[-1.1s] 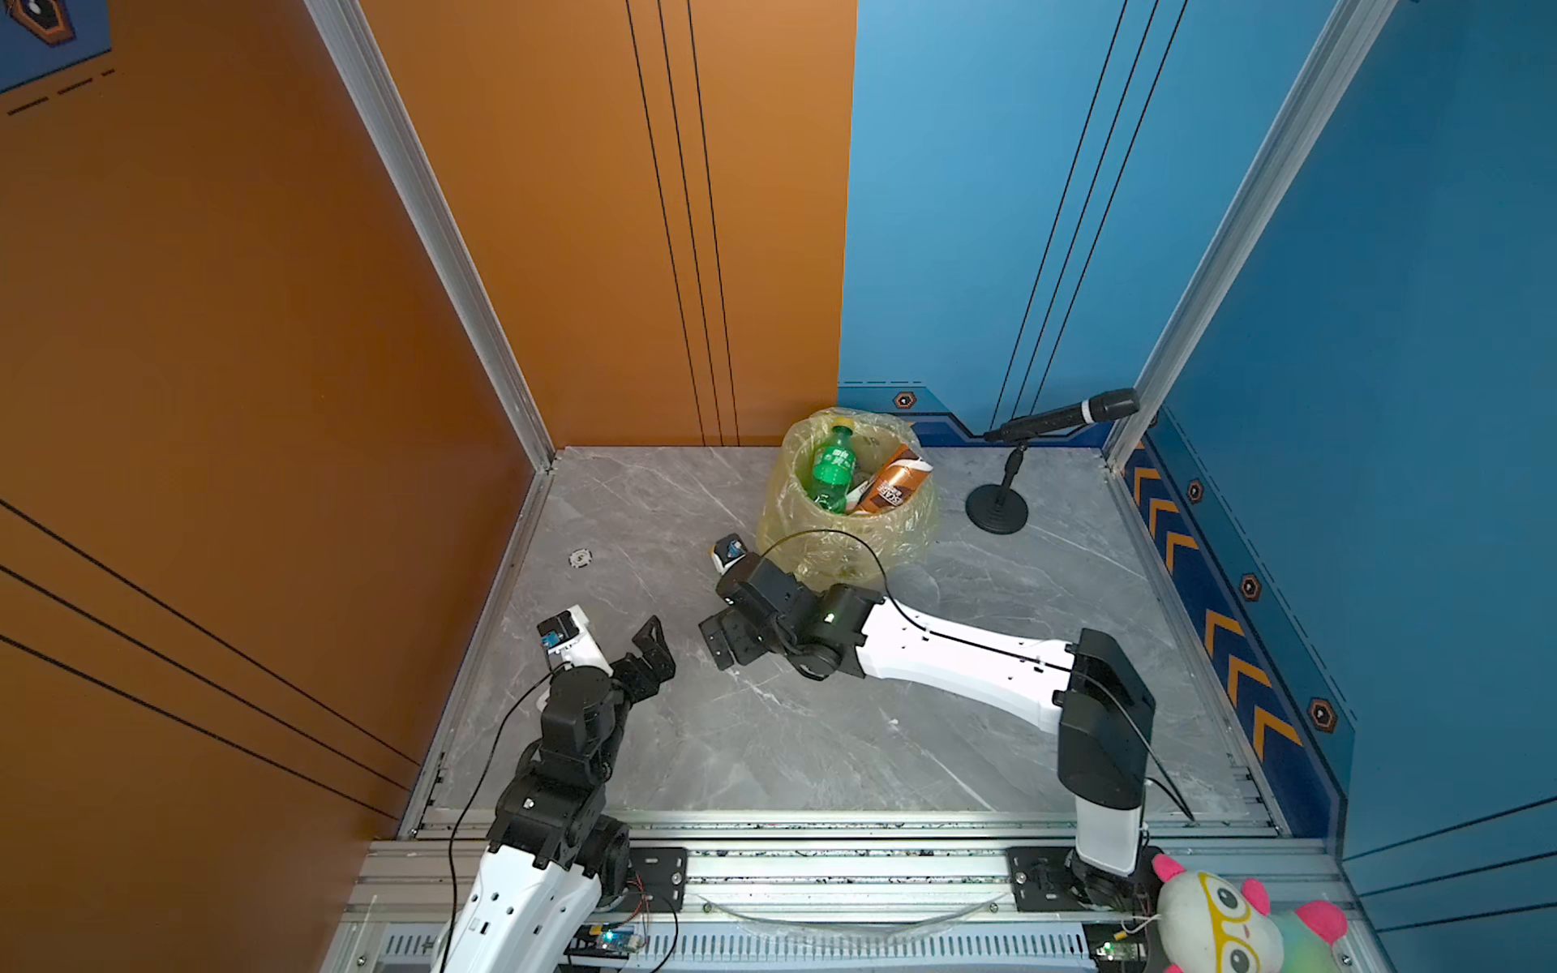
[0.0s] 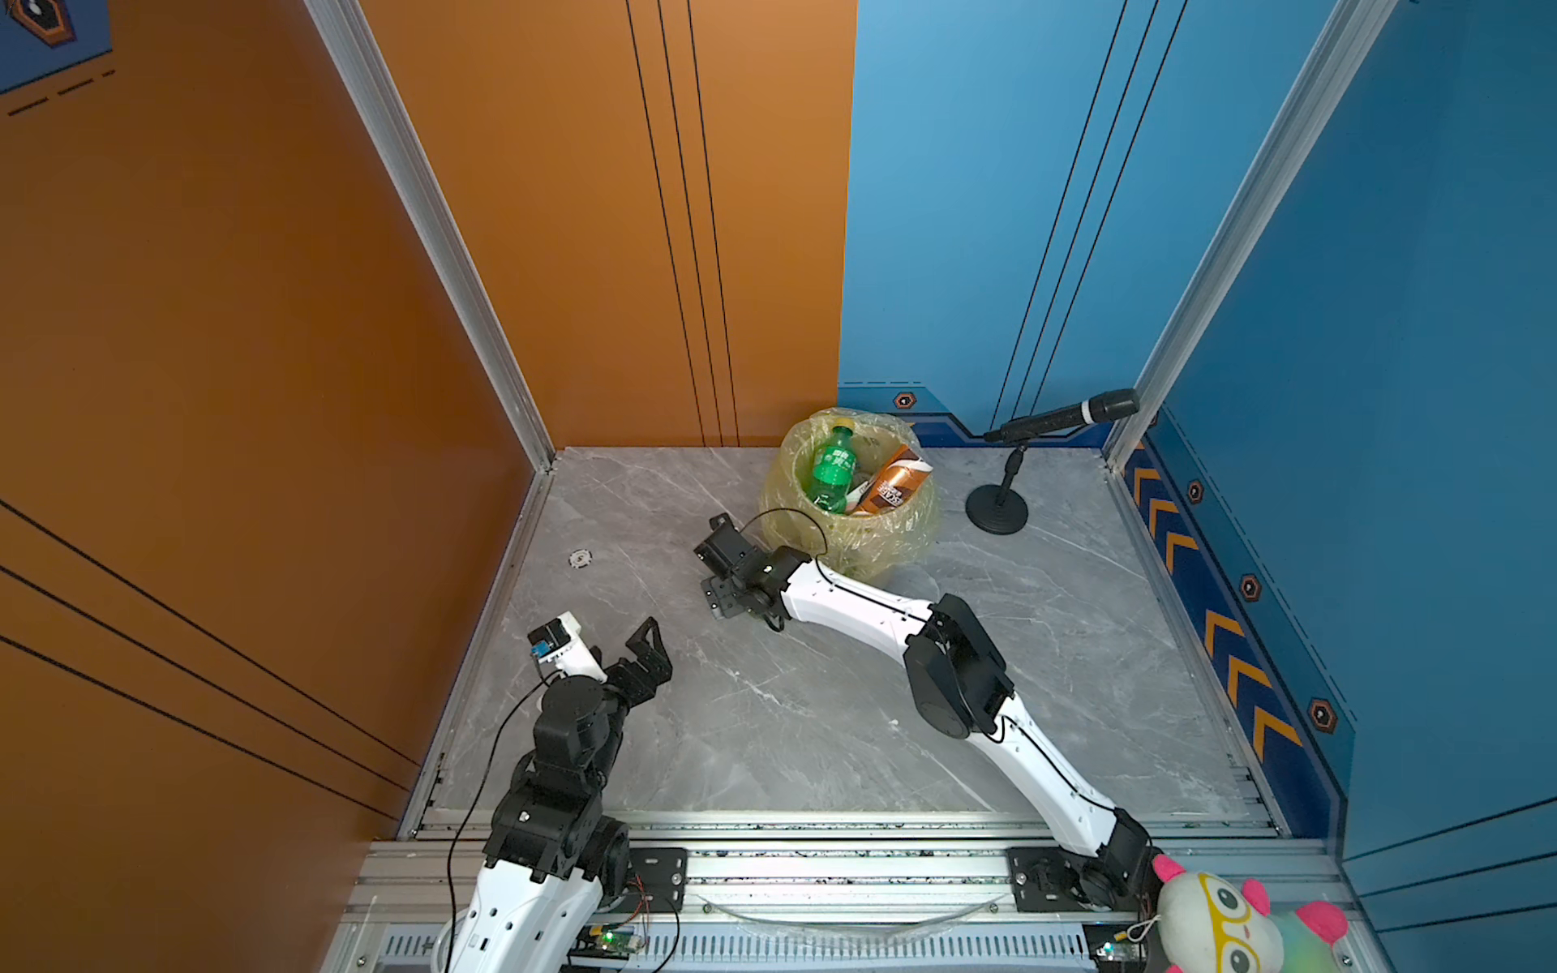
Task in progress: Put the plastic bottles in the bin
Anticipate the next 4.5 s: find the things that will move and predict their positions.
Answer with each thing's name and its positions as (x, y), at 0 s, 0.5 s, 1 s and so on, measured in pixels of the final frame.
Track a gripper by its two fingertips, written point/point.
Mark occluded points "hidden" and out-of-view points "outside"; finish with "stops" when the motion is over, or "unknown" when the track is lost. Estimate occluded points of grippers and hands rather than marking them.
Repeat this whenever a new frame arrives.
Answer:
green plastic bottle with yellow cap: (732, 596) (720, 556) (723, 499) (809, 455) (846, 443) (861, 443) stops
robot's left gripper: (600, 649)/(654, 623) (600, 650)/(653, 623) (617, 643)/(668, 622) (622, 638)/(672, 618) (622, 637)/(673, 617) (624, 636)/(674, 616) (624, 630)/(675, 610) (588, 625)/(651, 608) (605, 596)/(664, 591) (606, 586)/(665, 582)
robot's right gripper: (718, 591)/(762, 571) (718, 591)/(747, 577) (712, 525)/(747, 512) (793, 482)/(831, 476) (829, 445)/(884, 447) (823, 426)/(894, 427) (956, 554)/(1028, 555) (1019, 602)/(1090, 612) (1017, 593)/(1080, 600) (1015, 582)/(1077, 589)

